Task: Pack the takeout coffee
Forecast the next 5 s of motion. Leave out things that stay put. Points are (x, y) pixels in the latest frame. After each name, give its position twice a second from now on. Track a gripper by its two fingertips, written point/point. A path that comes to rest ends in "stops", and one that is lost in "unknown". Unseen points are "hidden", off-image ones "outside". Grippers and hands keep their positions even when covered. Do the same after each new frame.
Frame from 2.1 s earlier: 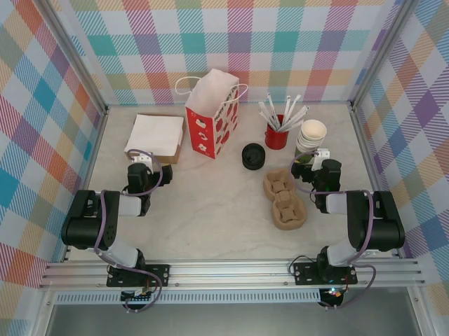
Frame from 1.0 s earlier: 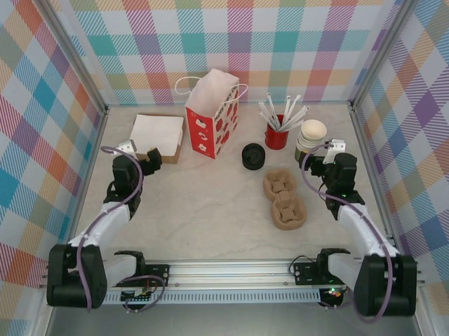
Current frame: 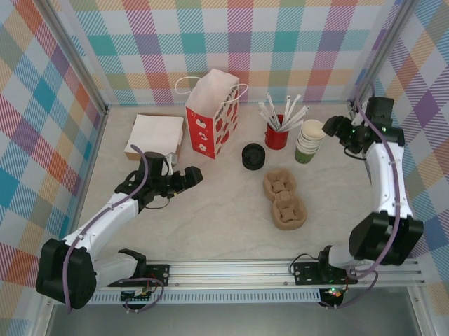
green paper cup: (311, 134) (311, 134) (311, 134) (312, 134) (295, 144) (266, 161) (237, 179) (229, 187) (226, 192) stops
robot's left gripper: (185, 186)/(202, 177) (186, 188)/(203, 178) (185, 188)/(203, 179) (184, 188)/(202, 179) (180, 183)/(199, 175) (170, 175)/(191, 166) (164, 173)/(185, 164) stops
robot's right gripper: (326, 128)/(341, 139) (322, 124)/(331, 131) (323, 130)/(326, 132) (324, 132)/(325, 132) (332, 124)/(332, 124) (324, 119)/(325, 119) (251, 170)/(252, 170) (235, 183)/(237, 183) (236, 169)/(258, 167) (239, 161)/(262, 156) (244, 159)/(268, 154)

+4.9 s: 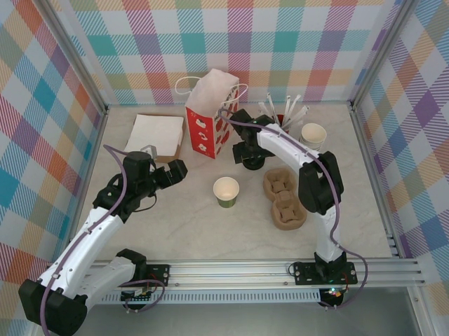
robot's right gripper: (243, 158)/(267, 153) (243, 159)/(266, 155) (246, 157)/(270, 153) (259, 151)/(267, 151) (260, 152)/(266, 151) (261, 153)/(265, 153) (264, 154)/(267, 153) (262, 154)/(268, 153) (263, 154)/(268, 153) (265, 154)/(268, 154) (264, 147)/(267, 146)

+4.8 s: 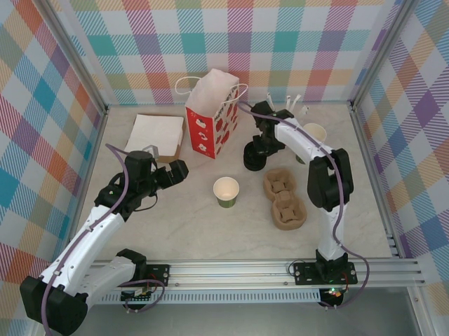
black plastic lid: (255, 153) (252, 156) (248, 160) (244, 162) (239, 163) (234, 164) (232, 164) (233, 164) (239, 167) (237, 161) (232, 157)
robot's left gripper: (162, 176)/(184, 168) (186, 169)/(203, 161) (224, 161)/(240, 155) (239, 164)/(248, 161) (236, 164)/(241, 164) (224, 167)/(230, 169) (224, 163)/(229, 166) (224, 163)/(229, 166) (204, 157)/(228, 167) (191, 165)/(207, 150) (217, 166)/(221, 141)
robot's right gripper: (265, 151)/(267, 151) (264, 148)/(267, 148) (259, 162)/(261, 162) (254, 159)/(257, 159) (250, 163)/(257, 162) (251, 148)/(259, 157) (235, 148)/(239, 162) (230, 150)/(231, 155) (234, 157)/(235, 158) (232, 160)/(233, 160) (228, 162)/(229, 162)

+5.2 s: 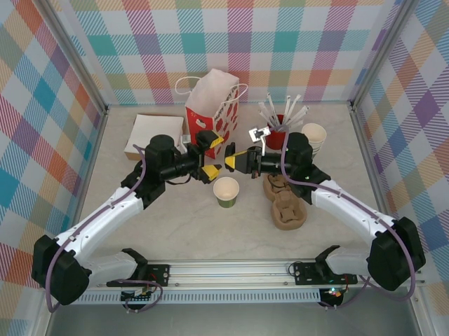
black plastic lid: (230, 157) (229, 155) (229, 154) (229, 153) (220, 162) (218, 165) (218, 165) (218, 165) (219, 166) (219, 166) (217, 171)
robot's left gripper: (220, 165)/(222, 140) (226, 163)/(227, 141) (228, 161)/(229, 142) (228, 160)/(229, 143) (215, 167)/(221, 152) (213, 169)/(220, 155) (214, 171)/(222, 155) (215, 172)/(223, 156) (215, 172)/(223, 156) (215, 172)/(223, 157) (210, 175)/(219, 161)
robot's right gripper: (227, 160)/(227, 160) (226, 158)/(226, 158) (226, 157)/(226, 157) (225, 158)/(226, 157) (224, 165)/(229, 162) (217, 171)/(224, 165) (211, 169)/(217, 163) (211, 168)/(216, 164) (211, 168)/(216, 164) (211, 169)/(216, 165) (216, 177)/(226, 168)

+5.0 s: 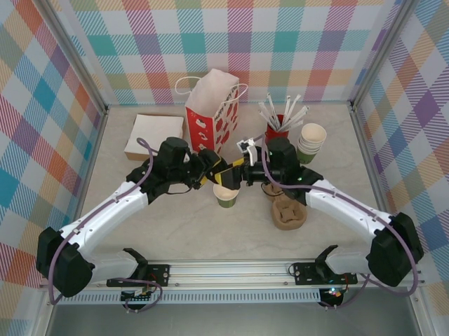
black plastic lid: (217, 171) (216, 180) (224, 187) (225, 188) stops
robot's left gripper: (210, 175)/(219, 161) (205, 180)/(220, 172) (214, 183)/(230, 179) (217, 185)/(233, 182) (217, 185)/(233, 183) (216, 186)/(235, 183) (215, 185)/(237, 182) (204, 175)/(226, 169) (203, 197)/(222, 188) (206, 197)/(223, 190) (207, 198)/(223, 192)
robot's right gripper: (216, 177)/(227, 168) (249, 180)/(273, 175) (265, 186)/(291, 183) (267, 185)/(294, 182) (267, 185)/(294, 182) (267, 185)/(293, 182) (264, 187)/(291, 184) (250, 185)/(269, 184) (235, 185)/(248, 185) (231, 181)/(243, 182) (231, 183)/(242, 184)

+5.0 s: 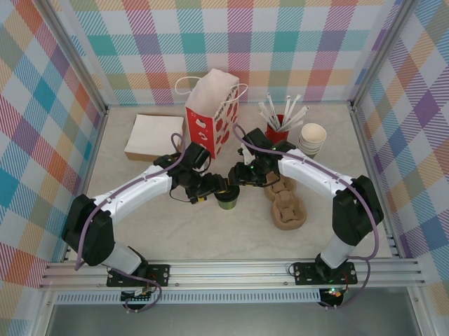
robot's left gripper: (207, 198)/(223, 191) (208, 198)/(223, 191) (209, 199)/(224, 193) (211, 199)/(224, 193) (207, 189)/(224, 181) (188, 191)/(205, 181) (184, 198)/(201, 186) (191, 205)/(207, 193) (200, 208)/(215, 197) stops
robot's right gripper: (231, 183)/(242, 184) (232, 184)/(241, 185) (232, 185)/(241, 186) (232, 186)/(242, 186) (230, 182)/(244, 182) (219, 180)/(237, 181) (220, 191)/(236, 194) (223, 197)/(237, 200) (225, 189)/(235, 191) (227, 192)/(236, 193) (228, 193)/(237, 194)

